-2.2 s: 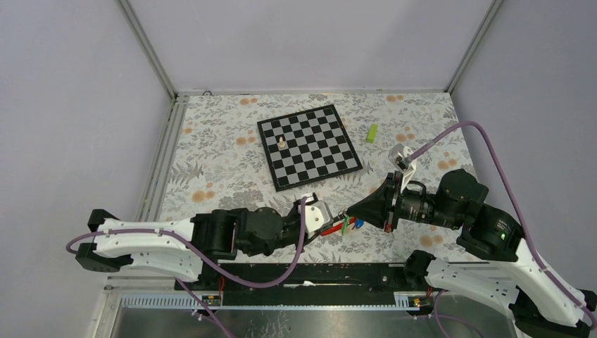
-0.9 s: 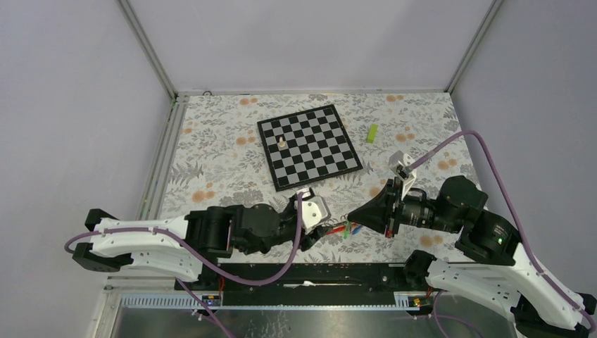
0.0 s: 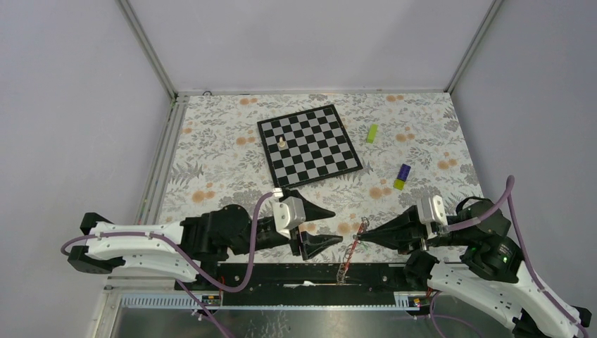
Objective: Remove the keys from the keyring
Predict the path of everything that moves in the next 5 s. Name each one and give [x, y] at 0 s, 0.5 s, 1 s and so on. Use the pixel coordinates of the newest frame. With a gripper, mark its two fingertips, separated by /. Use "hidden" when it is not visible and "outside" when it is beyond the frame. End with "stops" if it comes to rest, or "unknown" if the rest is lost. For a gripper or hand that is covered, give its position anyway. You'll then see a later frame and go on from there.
robot's left gripper: [337, 216]/[343, 238] [346, 229]/[349, 240] [350, 229]/[352, 240] [355, 232]/[357, 246] [358, 237]/[360, 249] [359, 242]/[360, 250] [360, 242]/[360, 248] [361, 239]/[362, 255] [362, 239]/[363, 254] [366, 246]/[366, 254] [365, 245]/[366, 255]
robot's right gripper: [356, 234]/[356, 234] [358, 233]/[358, 233] [358, 235]/[358, 235] [360, 236]/[360, 236] [360, 241]/[360, 241] [360, 241]/[360, 241] [360, 243]/[360, 243] stops

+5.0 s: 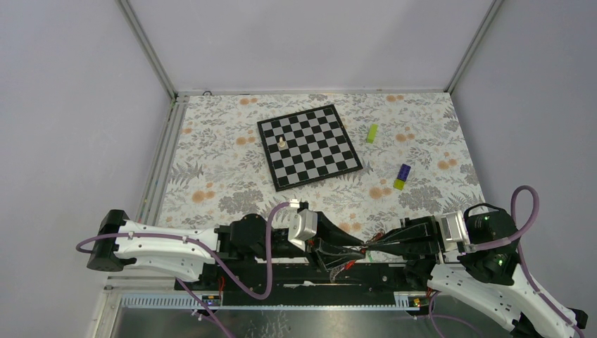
metal keyring with red handle and tagged keys: [356, 256] [355, 260] [357, 264] [357, 264] [355, 262] [354, 264] [353, 265] [354, 262] [355, 259] [351, 257] [348, 248]
robot's left gripper: [365, 245]/[366, 255] [362, 247]/[363, 251] [361, 251]/[361, 251] [360, 249]/[360, 249] [361, 251]/[361, 251] [360, 251]/[360, 251] [360, 252]/[360, 252] [361, 252]/[361, 252] [361, 245]/[361, 245] [361, 234]/[361, 234] [354, 229]/[355, 231]

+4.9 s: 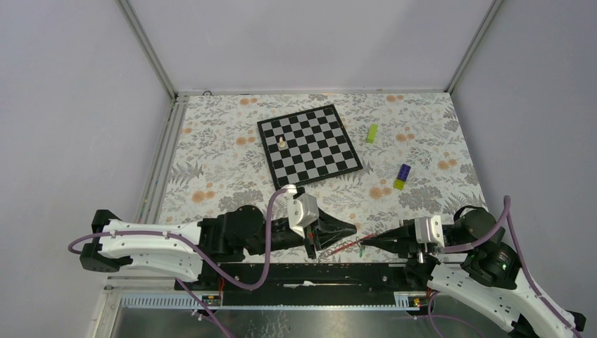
metal keyring with red handle and tagged keys: [347, 247] [353, 255] [362, 268] [362, 271] [360, 272] [359, 273] [360, 273] [360, 272] [359, 269] stops
robot's left gripper: [357, 230]/[357, 230] [343, 223]/[347, 243] [352, 237]/[354, 259] [363, 247]/[364, 263] [367, 253]/[366, 268] [370, 255]/[369, 272] [372, 258]/[371, 273] [373, 262]/[371, 273] [372, 264]/[372, 271] [372, 267]/[372, 267] [370, 264]/[370, 264]
robot's right gripper: [359, 240]/[359, 240] [366, 248]/[366, 248] [369, 261]/[369, 261] [370, 263]/[370, 263] [370, 263]/[370, 263] [370, 263]/[370, 263] [369, 263]/[369, 263] [370, 262]/[370, 262] [370, 261]/[370, 261] stops

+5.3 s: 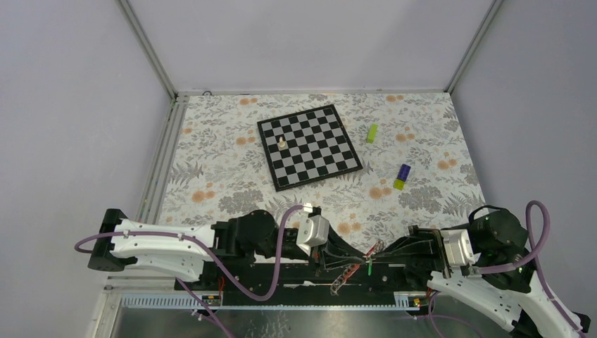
metal keyring with red handle and tagged keys: [357, 266] [351, 261] [351, 255] [348, 253] [346, 256] [347, 258] stops
robot's left gripper: [367, 260]/[367, 260] [363, 251]/[363, 251] [359, 244]/[359, 244] [356, 243]/[356, 243] [356, 243]/[356, 243] [357, 242]/[357, 242] [357, 241]/[357, 241] stops
robot's right gripper: [371, 256]/[371, 256] [366, 250]/[366, 250] [362, 247]/[362, 247] [357, 247]/[357, 247] [356, 250]/[356, 250] [357, 251]/[357, 251] [360, 251]/[360, 251] [362, 251]/[362, 251] [362, 249]/[362, 249] stops

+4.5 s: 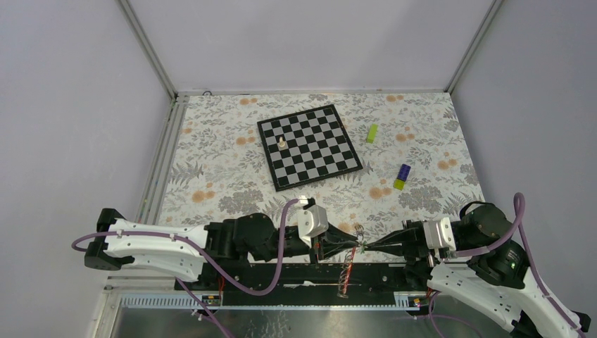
metal keyring with red handle and tagged keys: [351, 260] [351, 260] [351, 260] [351, 260] [350, 261] [351, 264] [351, 264] [350, 264] [352, 265] [358, 261] [351, 236]
robot's left gripper: [359, 241]/[359, 241] [361, 242]/[361, 242] [361, 243]/[361, 243] [360, 244]/[360, 244] [360, 245]/[360, 245] [362, 247]/[362, 247] [361, 249]/[361, 249] [361, 249]/[361, 249] [362, 248]/[363, 249] [352, 226]/[357, 243] [333, 204]/[342, 219]
robot's right gripper: [363, 246]/[363, 246] [363, 245]/[363, 245] [363, 244]/[363, 244] [363, 245]/[363, 245] [361, 246]/[361, 246] [364, 249]/[364, 249] [362, 251]/[362, 251] [363, 251]/[363, 251] [365, 251]/[365, 251] [365, 245]/[365, 245] [355, 214]/[355, 214]

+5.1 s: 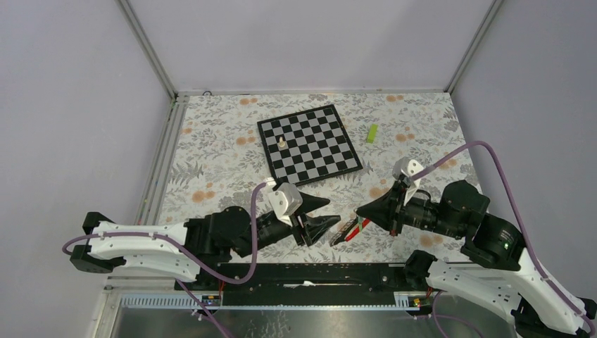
metal keyring with red handle and tagged keys: [349, 229] [349, 192] [357, 181] [361, 191] [371, 180] [366, 172] [359, 183] [354, 193] stops
robot's left gripper: [332, 202]/[340, 216] [326, 198]/[338, 214] [325, 190]/[345, 211] [320, 189]/[341, 210] [319, 186]/[340, 208] [321, 177]/[344, 202] [335, 174]/[359, 198] [334, 173]/[356, 193] [337, 173]/[352, 186] [342, 173]/[356, 184] [351, 182]/[352, 182]
robot's right gripper: [355, 209]/[355, 209] [362, 179]/[362, 179] [368, 170]/[368, 170] [371, 169]/[371, 169] [382, 157]/[382, 157] [375, 160]/[375, 160] [363, 167]/[363, 167] [356, 172]/[356, 172] stops

